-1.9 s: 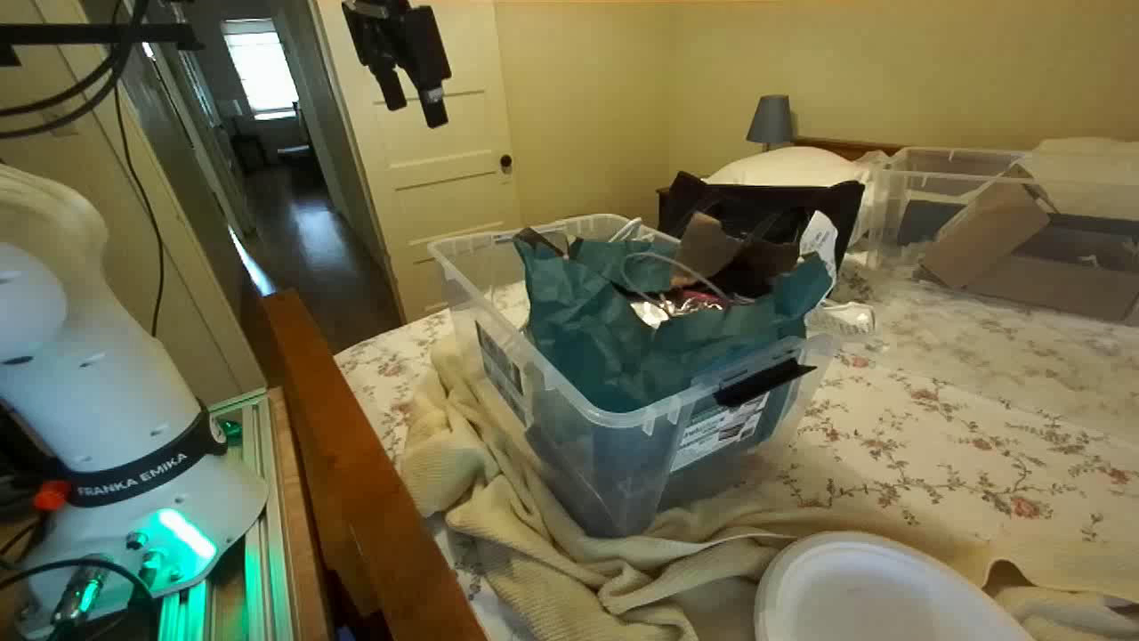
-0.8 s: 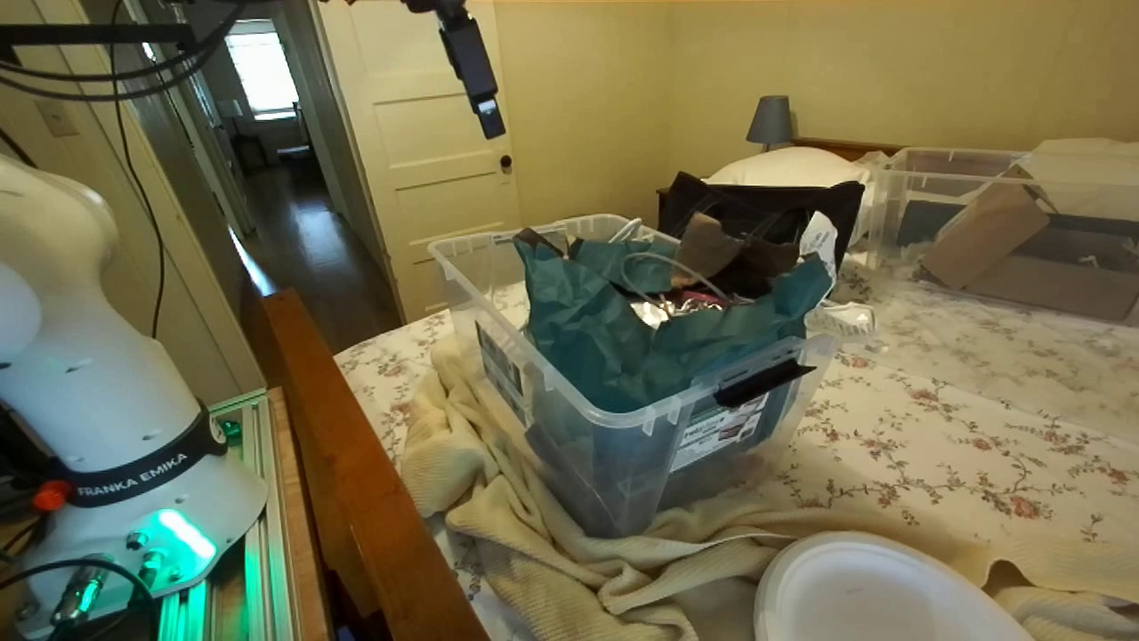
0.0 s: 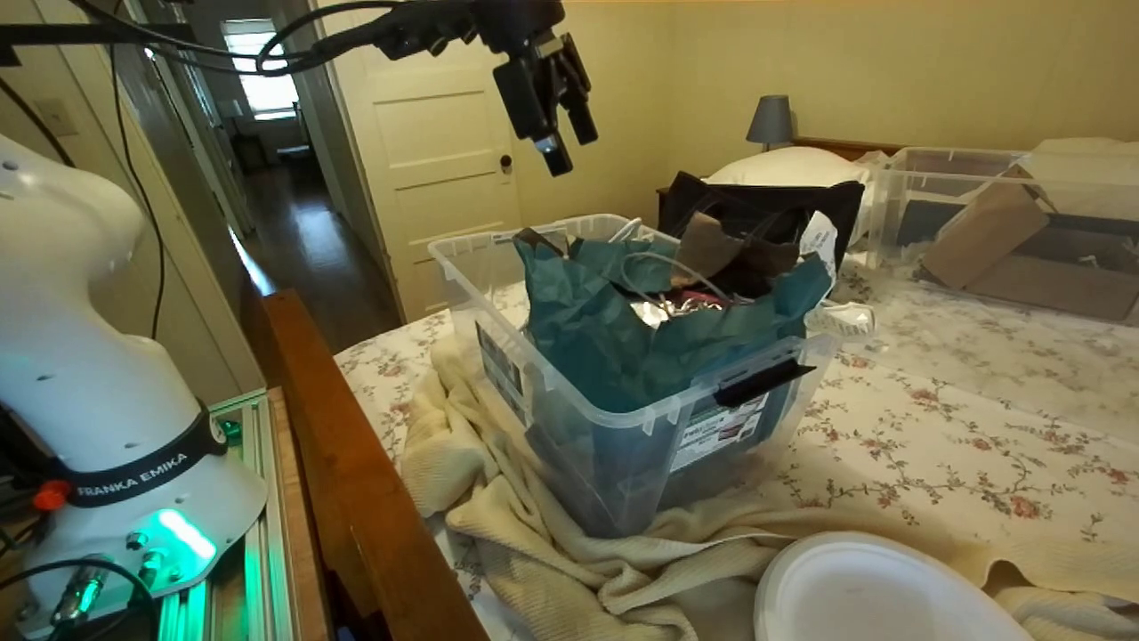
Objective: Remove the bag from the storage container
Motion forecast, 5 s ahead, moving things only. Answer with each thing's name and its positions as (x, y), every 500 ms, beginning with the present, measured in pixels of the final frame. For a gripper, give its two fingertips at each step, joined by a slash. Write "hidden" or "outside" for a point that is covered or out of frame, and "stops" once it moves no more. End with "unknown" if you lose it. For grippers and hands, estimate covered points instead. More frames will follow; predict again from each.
gripper: (566, 170)/(591, 143) (561, 203)/(612, 179) (571, 207)/(620, 183) (587, 209)/(630, 183) (604, 234)/(637, 207) (617, 256)/(643, 232) (632, 264)/(649, 247) (642, 265)/(644, 262) (643, 264)/(644, 263) (651, 227)/(653, 225) (646, 237)/(659, 223)

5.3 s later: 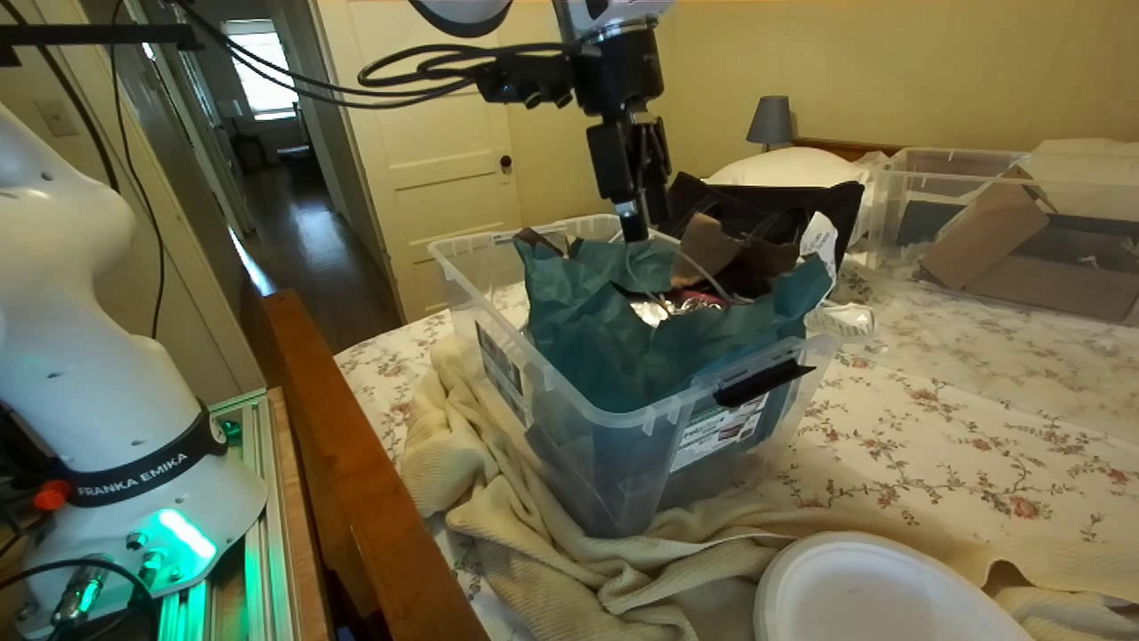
teal sweetgreen paper bag: (664, 356) (664, 356) (664, 356) (664, 356) (664, 353) (662, 347) (656, 337) (649, 327) (652, 312) (663, 288) (672, 267)
gripper: (642, 239)/(663, 223) (643, 246)/(663, 240) (654, 258)/(663, 256) (660, 261)/(661, 261) (631, 263)/(631, 263) (584, 246)/(584, 245) (570, 201)/(570, 199) (607, 138)/(608, 136) (663, 102)/(664, 100) (706, 38)/(707, 35) outside

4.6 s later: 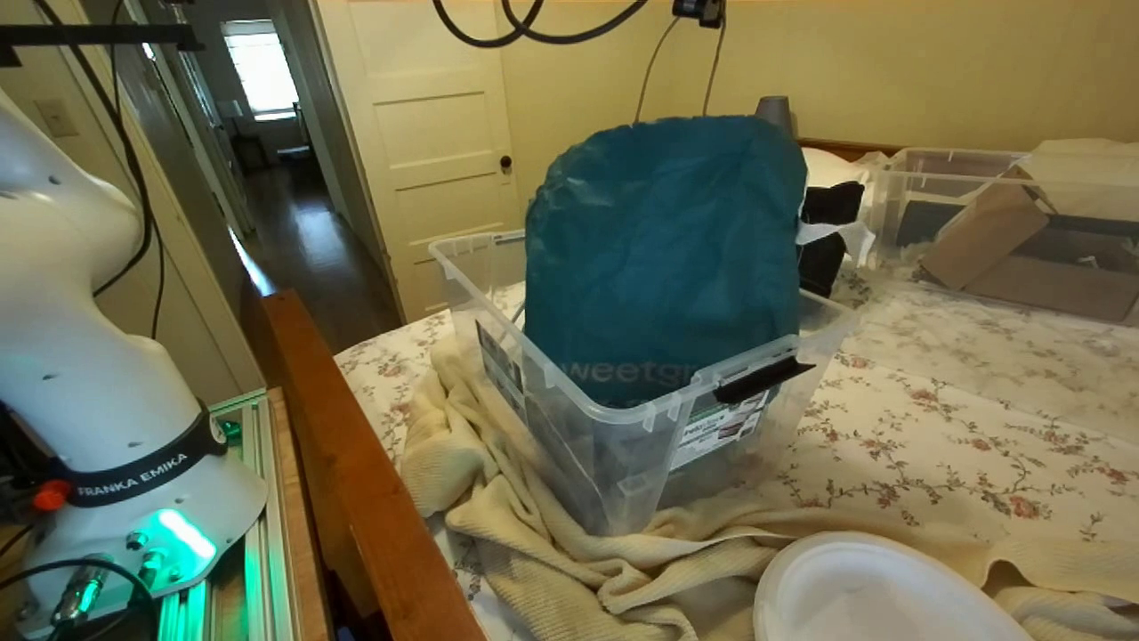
teal sweetgreen paper bag: (666, 283) (674, 263) (682, 243) (697, 217) (743, 191) (823, 176) (887, 169) (902, 174) (947, 177) (986, 187) (1026, 208)
gripper: (713, 26)/(714, 23) outside outside outside outside outside outside outside outside outside outside

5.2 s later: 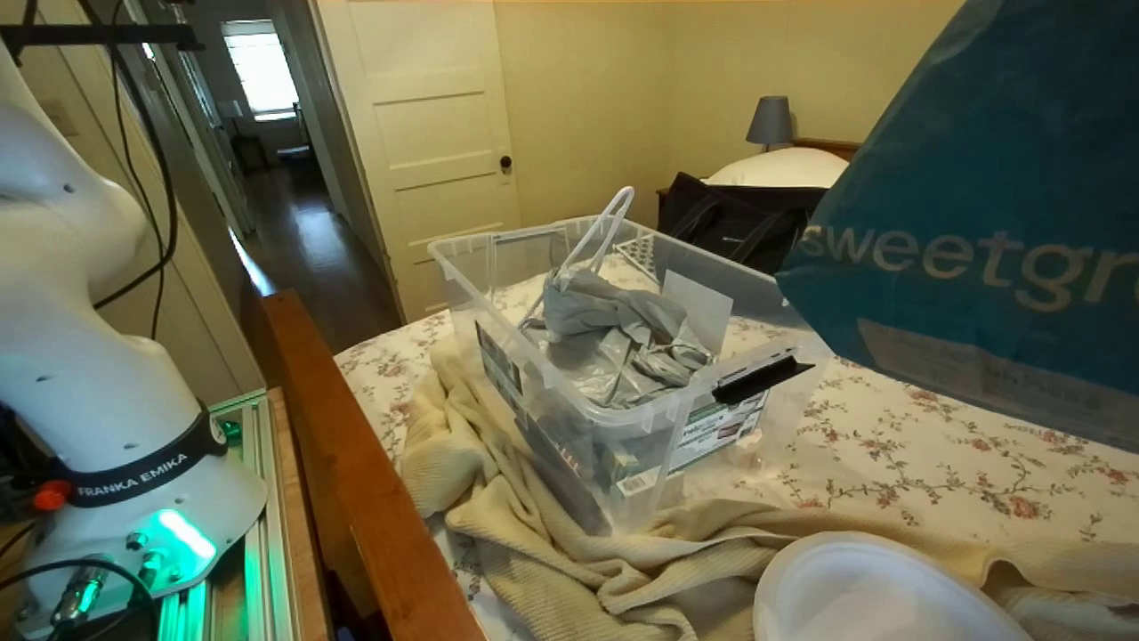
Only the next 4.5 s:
teal sweetgreen paper bag: (1041, 219) (1065, 265) (1077, 333) (1058, 369) (1039, 406) (1003, 457) (966, 508) (961, 516) stops
gripper: outside outside outside outside outside outside outside outside outside (899, 24)/(864, 1)

